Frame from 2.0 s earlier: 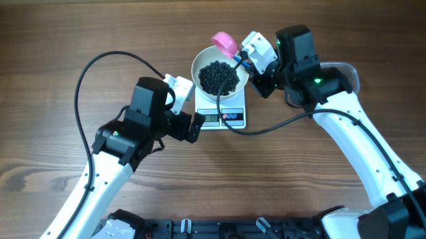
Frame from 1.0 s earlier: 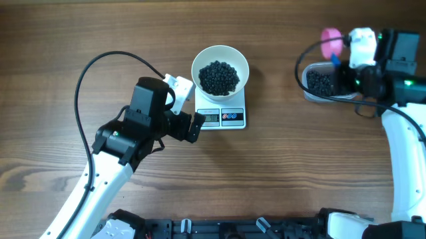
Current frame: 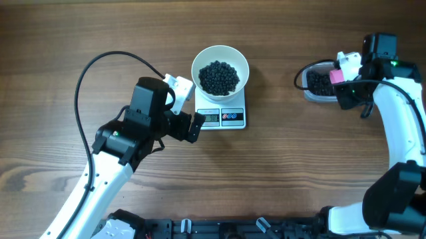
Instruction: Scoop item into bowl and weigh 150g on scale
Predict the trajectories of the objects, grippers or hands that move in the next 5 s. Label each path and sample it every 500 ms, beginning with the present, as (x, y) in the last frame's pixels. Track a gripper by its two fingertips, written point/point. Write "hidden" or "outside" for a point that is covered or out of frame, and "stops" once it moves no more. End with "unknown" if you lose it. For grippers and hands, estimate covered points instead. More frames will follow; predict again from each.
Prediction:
pink scoop with blue handle: (337, 80) (329, 82) (327, 84) (327, 86) (327, 84) (325, 81) (324, 82) (326, 80) (330, 79) (336, 72) (327, 57)
robot's right gripper: (346, 98)/(348, 97) (330, 102)/(333, 101) (328, 102)/(331, 102) (331, 102)/(333, 102) (330, 101)/(332, 101) (329, 97)/(331, 98) (328, 99)/(330, 99) (333, 98)/(335, 98) (340, 96)/(342, 97) (347, 90)/(348, 92) (343, 79)/(343, 80)

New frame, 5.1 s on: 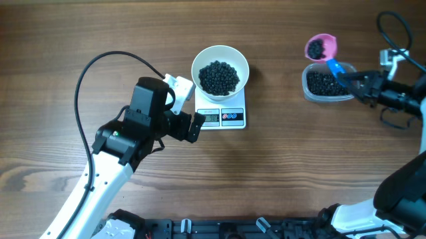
pink scoop with blue handle: (326, 54) (283, 53) (244, 54) (234, 56) (236, 54) (230, 59) stops
robot's right gripper: (337, 77)/(337, 78) (295, 67)/(295, 67) (262, 73)/(263, 74) (252, 74)/(253, 74) (255, 71)/(257, 71) (244, 78)/(246, 77) (248, 79)/(250, 77) stops

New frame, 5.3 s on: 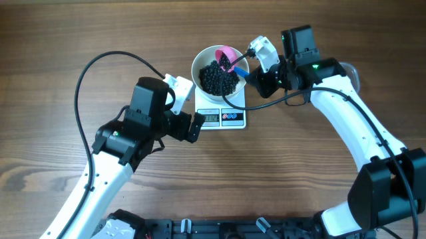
pink scoop with blue handle: (230, 62) (230, 63) (231, 65) (232, 65) (229, 65) (227, 66) (228, 64) (229, 62) (228, 61) (228, 57) (227, 53)

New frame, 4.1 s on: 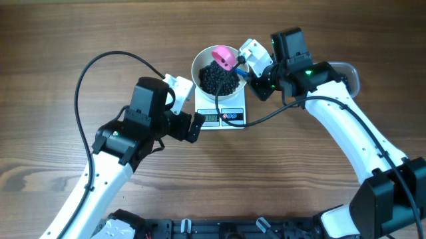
pink scoop with blue handle: (228, 61) (228, 57) (227, 52) (249, 40) (303, 22) (342, 45) (348, 72) (332, 80) (324, 83) stops
robot's right gripper: (247, 78)/(249, 76) (247, 77)/(249, 75) (245, 70)/(247, 68) (244, 66)/(246, 65) (302, 44)/(305, 43) (365, 76)/(368, 76) (347, 91)/(350, 91) (334, 97)/(336, 97) (327, 100)/(329, 100) (326, 101)/(328, 101) (331, 98)/(333, 99)

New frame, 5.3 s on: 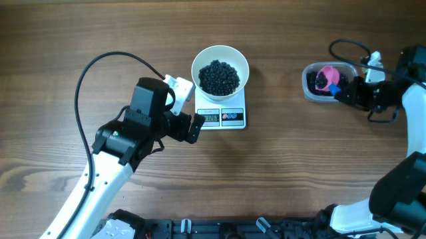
pink scoop with blue handle: (329, 81) (344, 68) (302, 54) (258, 58) (232, 62) (225, 58) (226, 59) (227, 59) (229, 59) (227, 61) (225, 61)
robot's right gripper: (337, 97)/(339, 98) (352, 87)/(353, 89) (318, 73)/(318, 74) (273, 77)/(275, 77) (250, 80)/(251, 79) (243, 77)/(245, 76) stops

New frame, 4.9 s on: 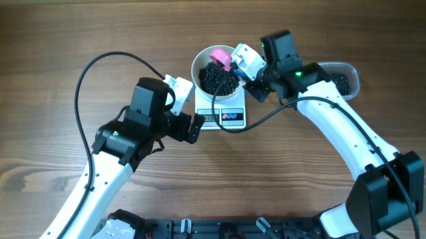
pink scoop with blue handle: (225, 62) (227, 57) (230, 50) (281, 35) (321, 30) (333, 34) (333, 33) (339, 25) (345, 37) (337, 57) (329, 70)
robot's right gripper: (246, 78)/(247, 76) (248, 74)/(250, 72) (248, 67)/(250, 65) (286, 55)/(289, 54) (339, 60)/(342, 60) (338, 59)/(341, 59) (335, 57)/(338, 57) (339, 50)/(342, 50) (347, 64)/(350, 63) (345, 72)/(348, 72) (340, 94)/(343, 93)

